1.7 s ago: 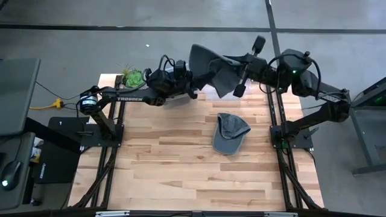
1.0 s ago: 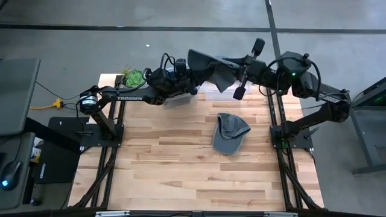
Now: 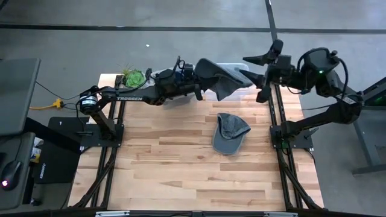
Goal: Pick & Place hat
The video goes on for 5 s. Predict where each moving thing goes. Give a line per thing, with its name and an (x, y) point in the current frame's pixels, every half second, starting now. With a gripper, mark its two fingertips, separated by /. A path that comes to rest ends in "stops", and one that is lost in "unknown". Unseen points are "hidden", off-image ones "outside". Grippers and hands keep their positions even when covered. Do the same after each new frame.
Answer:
dark gray baseball cap: (222, 78) (220, 79) (219, 78) (218, 76) (219, 75) (219, 74) (222, 72) (228, 68) stops
robot's left gripper: (219, 77)/(219, 77) (220, 82)/(220, 83) (211, 73)/(211, 73) (210, 71)/(210, 71) (210, 75)/(210, 75) (210, 76)/(210, 76) (209, 72)/(211, 78) (197, 69)/(200, 78) (193, 73)/(195, 79) (189, 76)/(191, 81) (173, 78)/(175, 82)
robot's right gripper: (239, 70)/(242, 59) (236, 74)/(239, 64) (228, 76)/(231, 66) (215, 79)/(220, 67) (215, 76)/(219, 68) (217, 72)/(218, 72) (222, 67)/(222, 67) (229, 61)/(229, 61) (230, 62)/(231, 61) stops

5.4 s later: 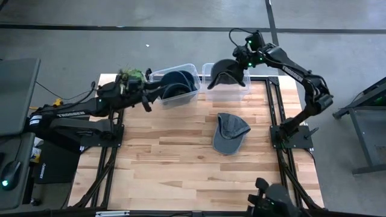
dark gray baseball cap: (227, 73) (227, 77) (226, 80) stops
robot's left gripper: (163, 83)/(165, 87) (155, 84)/(156, 87) (150, 84)/(150, 87) (149, 86)/(150, 89) (156, 96)/(156, 99) (171, 113)/(171, 116) (187, 129)/(187, 133) (202, 137)/(205, 140) (213, 138)/(217, 139) (210, 130)/(215, 132) (209, 130)/(214, 131)
robot's right gripper: (228, 67)/(228, 67) (225, 70)/(226, 69) (230, 63)/(232, 60) (238, 59)/(241, 56) (243, 81)/(245, 77) (244, 99)/(246, 95) (237, 121)/(239, 117) (242, 129)/(244, 125) stops

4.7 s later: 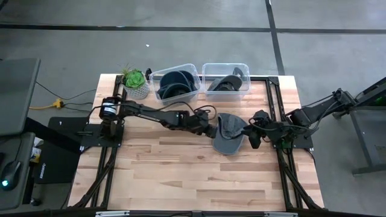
robot's left gripper: (211, 129)/(215, 130) (212, 131)/(217, 133) (218, 132)/(223, 135) (219, 134)/(223, 137) (218, 137)/(222, 139) (218, 138)/(222, 141) (221, 136)/(224, 138) (222, 134)/(224, 135) (221, 135)/(221, 135) (218, 137)/(218, 137) (214, 139)/(214, 139)
robot's right gripper: (241, 131)/(243, 128) (241, 131)/(243, 128) (241, 130)/(243, 127) (239, 131)/(241, 128) (239, 131)/(241, 128) (238, 129)/(240, 126) (238, 127)/(240, 124) (237, 128)/(239, 125) (237, 131)/(239, 128) (232, 131)/(233, 127) (232, 130)/(233, 126)

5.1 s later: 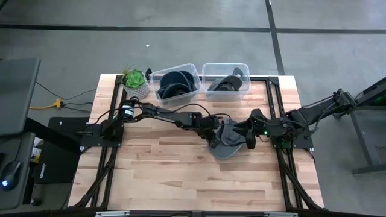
gray baseball cap: (227, 139) (229, 143) (230, 145) (231, 145) (231, 145) (231, 145) (232, 145) (230, 143) (229, 145) (228, 147) (228, 148)
robot's left gripper: (214, 138)/(214, 138) (216, 141)/(216, 141) (219, 141)/(222, 146) (219, 140)/(222, 146) (218, 141)/(221, 146) (218, 141)/(221, 146) (218, 141)/(221, 147) (218, 141)/(221, 147) (216, 141)/(220, 146) (216, 144)/(219, 149) (217, 146)/(217, 146)
robot's right gripper: (232, 129)/(234, 126) (233, 129)/(235, 125) (236, 132)/(238, 129) (238, 156)/(240, 152) (245, 167)/(247, 163) (246, 173)/(246, 173) (244, 163)/(244, 163) (239, 153)/(239, 153) (232, 148)/(232, 148) (229, 142)/(229, 142) (230, 145)/(230, 145)

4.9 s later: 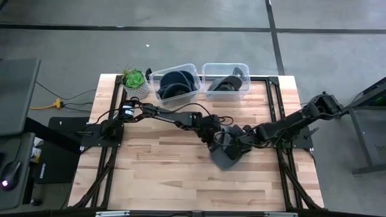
gray baseball cap: (227, 148) (228, 149) (228, 147) (229, 144) (229, 143) (229, 142) (229, 142) (231, 144) (231, 144) (233, 139) (232, 124)
robot's left gripper: (217, 146)/(217, 147) (216, 144)/(216, 144) (216, 138)/(216, 138) (221, 134)/(221, 134) (222, 133)/(222, 133) (222, 132)/(222, 132) (223, 133)/(223, 133) (224, 132)/(224, 132) (224, 132)/(224, 132) (213, 126)/(213, 126) (205, 113)/(205, 113)
robot's right gripper: (229, 143)/(229, 143) (229, 145)/(229, 145) (235, 152)/(235, 152) (233, 139)/(233, 137) (231, 135)/(231, 126) (229, 132)/(229, 123) (229, 136)/(228, 127) (230, 137)/(230, 132) (230, 135)/(230, 134) (236, 128)/(236, 128) (243, 117)/(243, 117)

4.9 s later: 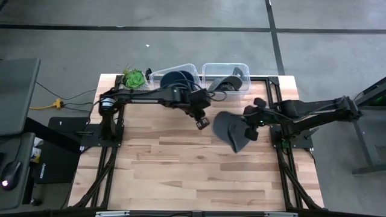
gray baseball cap: (233, 130) (231, 100) (227, 78) (225, 71) (223, 68) (221, 65) (222, 67) (220, 73) (221, 76) stops
robot's left gripper: (205, 116)/(205, 116) (198, 112)/(198, 112) (194, 104)/(194, 104) (187, 101)/(187, 101) (178, 95)/(178, 95) (179, 98)/(179, 98) (179, 98)/(179, 98) (179, 98)/(179, 98) (179, 98)/(179, 98) (173, 100)/(173, 100) (158, 101)/(158, 101)
robot's right gripper: (242, 121)/(242, 120) (238, 100)/(239, 99) (241, 77)/(241, 77) (237, 71)/(237, 71) (233, 71)/(233, 70) (234, 57)/(235, 57) (234, 63)/(235, 63) (231, 72)/(231, 72) (231, 80)/(233, 79) (237, 78)/(242, 76) (242, 78)/(246, 76)

